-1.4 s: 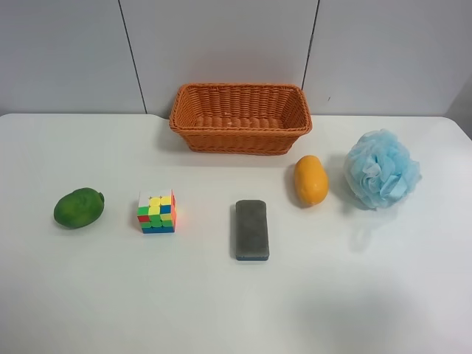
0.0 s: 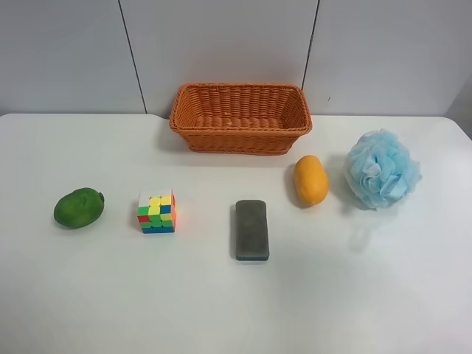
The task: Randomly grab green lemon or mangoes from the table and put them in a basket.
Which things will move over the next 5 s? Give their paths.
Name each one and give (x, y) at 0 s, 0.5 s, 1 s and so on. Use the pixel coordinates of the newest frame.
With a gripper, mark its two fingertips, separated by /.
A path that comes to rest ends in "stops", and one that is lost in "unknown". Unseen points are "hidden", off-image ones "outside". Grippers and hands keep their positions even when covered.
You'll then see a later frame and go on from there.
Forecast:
yellow mango: (311, 180) (311, 180) (311, 180) (311, 180) (311, 180) (311, 180) (312, 180) (315, 174) (312, 156) (308, 99) (275, 82)
black robot gripper: outside outside (319, 159)/(376, 150) (308, 170)/(362, 161) (289, 187)/(338, 179) (290, 192)/(333, 186) (293, 195)/(328, 189) (297, 187)/(329, 183) (292, 169)/(328, 163) (285, 112)/(325, 107) (256, 93)/(291, 90)

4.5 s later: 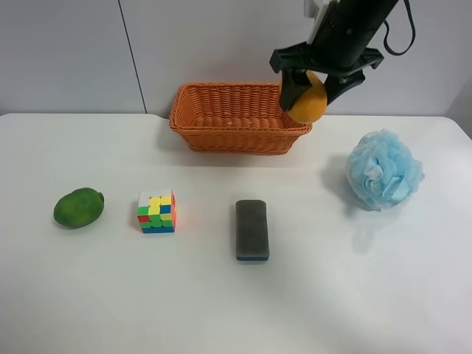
yellow mango: (308, 97) (275, 83) (267, 102) (264, 112) (260, 118) stops
black robot gripper: (285, 110)/(325, 105) (256, 94)/(290, 91) (251, 110)/(281, 105) (248, 120)/(277, 113) (242, 121)/(282, 110) (255, 98)/(302, 87) (289, 58)/(352, 45) (381, 100)/(453, 88) outside outside outside

